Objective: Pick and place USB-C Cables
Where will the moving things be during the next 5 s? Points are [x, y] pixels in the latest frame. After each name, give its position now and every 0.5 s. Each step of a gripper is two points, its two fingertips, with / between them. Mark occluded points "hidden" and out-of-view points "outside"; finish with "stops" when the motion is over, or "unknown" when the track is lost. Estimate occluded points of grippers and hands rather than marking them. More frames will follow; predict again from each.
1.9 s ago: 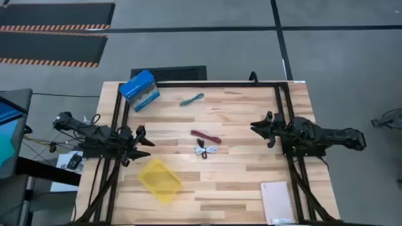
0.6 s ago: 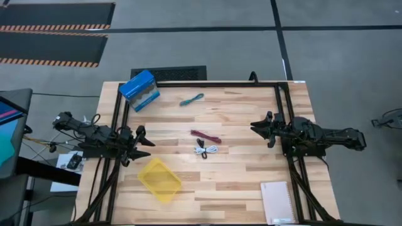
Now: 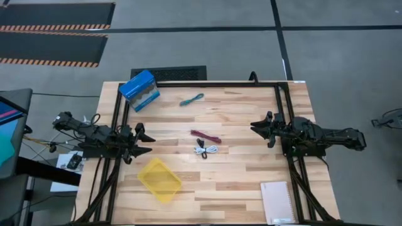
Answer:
white coiled cable: [206, 150] [206, 150] [206, 150] [206, 150] [206, 150] [206, 150] [206, 150] [206, 150] [206, 150] [207, 147] [199, 136]
robot's left gripper: [155, 142]/[152, 150] [155, 142]/[153, 149] [154, 133]/[153, 140] [162, 127]/[164, 135] [169, 119]/[172, 128] [171, 123]/[172, 133] stops
robot's right gripper: [250, 128]/[250, 124] [250, 126]/[250, 123] [251, 123]/[251, 120] [255, 113]/[255, 110] [234, 120]/[237, 112] [210, 133]/[214, 125] [207, 151]/[208, 142] [207, 153]/[209, 144] [210, 153]/[211, 145] [210, 148]/[210, 148] [201, 141]/[201, 141]

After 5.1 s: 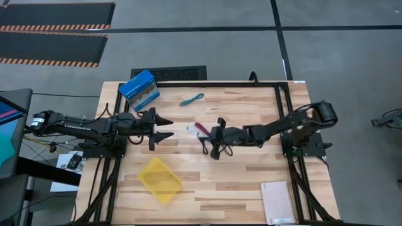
white coiled cable: [197, 133] [200, 126] [187, 142] [177, 146] [174, 141] [174, 138] [173, 136] [169, 135] [163, 143] [160, 160] [157, 177]
robot's left gripper: [173, 123]/[174, 133] [168, 123]/[166, 136] [177, 129]/[174, 142] [179, 139]/[175, 152] [179, 136]/[176, 150] [179, 132]/[177, 145] [180, 137]/[179, 140] [179, 139]/[179, 139] [170, 145]/[169, 145] [163, 168]/[163, 168] [159, 178]/[159, 178]
robot's right gripper: [201, 137]/[201, 137] [203, 134]/[203, 134] [186, 149]/[186, 149] [180, 152]/[180, 152] [178, 147]/[178, 146] [177, 145]/[177, 144] [177, 145]/[177, 143] [177, 147]/[177, 139] [189, 146]/[188, 135] [203, 150]/[202, 142] [202, 151]/[202, 143]

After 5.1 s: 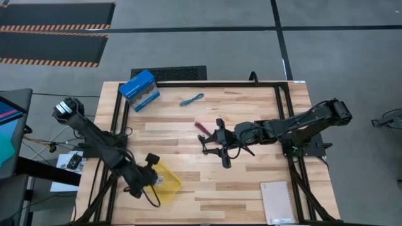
robot's left gripper: [158, 179]/[158, 180] [159, 182]/[159, 183] [159, 182]/[158, 184] [160, 181]/[158, 185] [165, 169]/[163, 175] [164, 154]/[163, 160] [169, 157]/[167, 163] stops
robot's right gripper: [202, 151]/[201, 143] [202, 151]/[202, 143] [202, 151]/[202, 143] [202, 151]/[202, 143] [205, 141]/[206, 135] [210, 135]/[214, 131] [204, 145]/[208, 141] [200, 147]/[206, 139] [200, 147]/[207, 139] [201, 146]/[206, 141] [202, 143]/[202, 143]

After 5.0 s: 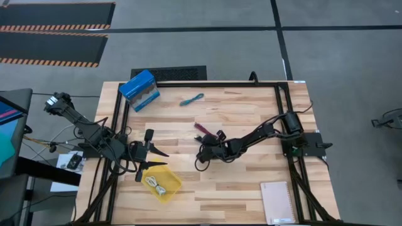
black coiled cable: [202, 144] [194, 126] [189, 140] [182, 142] [180, 142] [179, 144] [179, 144] [179, 144] [179, 144] [180, 144] [175, 148]
robot's left gripper: [169, 157]/[167, 163] [172, 143]/[172, 151] [172, 137]/[169, 149] [173, 135]/[171, 148] [176, 135]/[174, 147] [179, 137]/[177, 150] [179, 136]/[177, 148] [178, 142]/[177, 145] [178, 143]/[178, 143] [181, 143]/[181, 143] [175, 141]/[175, 141]
robot's right gripper: [202, 143]/[202, 143] [194, 127]/[195, 126] [188, 140]/[188, 139] [180, 142]/[180, 142] [178, 144]/[178, 143] [178, 146]/[178, 145] [178, 146]/[178, 145] [178, 146]/[178, 145] [178, 146]/[178, 144] [178, 151]/[179, 145] [183, 159]/[184, 152]

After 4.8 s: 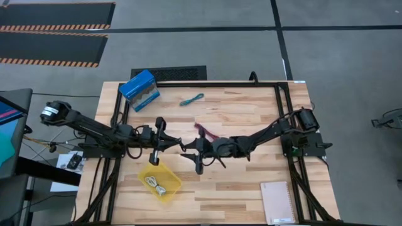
black coiled cable: [180, 144] [168, 154] [159, 170] [155, 184] hidden hidden hidden hidden [163, 179] stops
robot's left gripper: [179, 141]/[179, 141] [168, 146]/[168, 146] [162, 170]/[162, 170] [157, 187]/[157, 187] [160, 186]/[160, 186] [161, 181]/[161, 182] [162, 183]/[162, 183] [163, 184]/[163, 185] [164, 184]/[162, 185] [163, 180]/[159, 185] [164, 164]/[160, 171]
robot's right gripper: [180, 155]/[181, 148] [190, 164]/[191, 157] [198, 166]/[199, 159] [199, 164]/[200, 159] [198, 164]/[200, 159] [198, 164]/[200, 159] [198, 164]/[200, 158] [197, 164]/[199, 159] [197, 164]/[199, 159] [197, 163]/[199, 155] [203, 143]/[206, 136]

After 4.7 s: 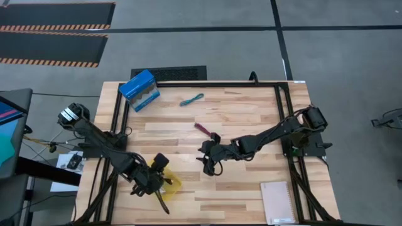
maroon coiled cable: [207, 132] [207, 132] [207, 132] [207, 132] [207, 132] [208, 131] [196, 124] [187, 130] [184, 131] [184, 133] [184, 136]
robot's left gripper: [164, 174]/[159, 180] [163, 156]/[160, 164] [160, 149]/[158, 157] [161, 144]/[161, 154] [161, 140]/[161, 153] [161, 140]/[162, 153] [161, 133]/[163, 146] [165, 128]/[167, 139] [168, 125]/[168, 136] [175, 127]/[174, 139] [183, 131]/[182, 144]
robot's right gripper: [196, 158]/[198, 150] [206, 136]/[209, 129] [206, 130]/[211, 122] [206, 134]/[211, 126] [205, 134]/[210, 128] [209, 131]/[209, 131] [195, 125]/[196, 125] [186, 130]/[186, 130] [183, 133]/[183, 133] [183, 135]/[183, 134] [183, 136]/[183, 135]

